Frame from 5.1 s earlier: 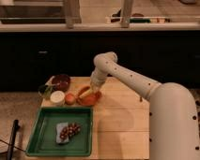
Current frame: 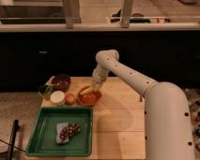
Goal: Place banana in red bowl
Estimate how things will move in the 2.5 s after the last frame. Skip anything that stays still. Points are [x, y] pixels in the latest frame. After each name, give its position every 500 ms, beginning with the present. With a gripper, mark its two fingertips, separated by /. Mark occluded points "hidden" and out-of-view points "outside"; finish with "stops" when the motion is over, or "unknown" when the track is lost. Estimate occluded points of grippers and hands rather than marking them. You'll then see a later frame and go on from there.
yellow banana: [87, 91] [88, 91] [88, 90] [88, 90] [88, 91] [91, 94]
robot gripper: [92, 87]/[95, 91] [93, 87]/[95, 91] [93, 86]/[96, 90] [93, 87]/[96, 90] [93, 87]/[96, 91] [92, 84]/[99, 94]

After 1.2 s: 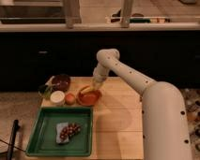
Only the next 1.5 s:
yellow banana: [88, 90] [88, 91] [89, 92] [92, 95]
robot gripper: [93, 86]/[96, 90] [93, 87]/[96, 91] [93, 87]/[97, 92] [92, 82]/[101, 96]

